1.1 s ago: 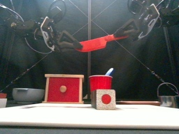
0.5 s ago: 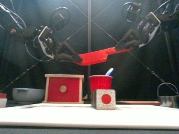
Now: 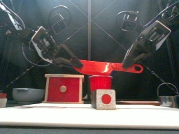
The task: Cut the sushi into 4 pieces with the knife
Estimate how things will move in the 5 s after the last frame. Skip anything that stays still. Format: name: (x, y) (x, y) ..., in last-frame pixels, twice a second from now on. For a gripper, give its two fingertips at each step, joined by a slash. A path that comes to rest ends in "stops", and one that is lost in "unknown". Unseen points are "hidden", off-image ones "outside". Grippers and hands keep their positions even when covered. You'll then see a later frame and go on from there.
red plastic knife: (102, 68) (101, 75) (101, 81) (102, 82) (102, 83) (103, 87) (103, 92) (104, 96) (105, 88) (105, 81) (107, 83)
robot's left gripper: (74, 65)/(73, 65) (71, 78)/(71, 78) (71, 81)/(71, 81) (71, 82)/(71, 81) (71, 85)/(71, 84) (70, 92)/(70, 92) (70, 100)/(69, 100) (73, 95)/(73, 95) (75, 71)/(74, 71) (72, 80)/(71, 80) (71, 83)/(71, 83)
robot's right gripper: (121, 66)/(120, 66) (119, 66)/(118, 66) (118, 73)/(117, 74) (118, 77)/(117, 77) (118, 77)/(118, 77) (120, 86)/(119, 87) (119, 90)/(118, 90) (117, 86)/(117, 87) (122, 69)/(121, 69) (124, 71)/(123, 71) (124, 76)/(124, 77)

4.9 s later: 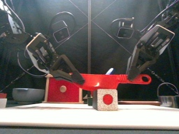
red plastic knife: (107, 81) (108, 90) (109, 97) (108, 94) (108, 91) (107, 88) (110, 79) (113, 79) (114, 85) (114, 92) (115, 98)
robot's left gripper: (71, 82)/(71, 82) (70, 92)/(69, 92) (65, 110)/(65, 110) (67, 110)/(67, 110) (70, 107)/(70, 108) (74, 83)/(74, 83) (73, 79)/(73, 79) (73, 85)/(72, 85) (70, 103)/(70, 103) (67, 111)/(67, 111) (70, 110)/(70, 110)
robot's right gripper: (125, 76)/(124, 77) (125, 83)/(125, 84) (126, 93)/(125, 93) (126, 94)/(125, 94) (122, 95)/(122, 95) (121, 77)/(121, 78) (128, 71)/(128, 71) (131, 77)/(130, 78) (132, 90)/(131, 90) (133, 95)/(132, 95) (129, 95)/(128, 96)

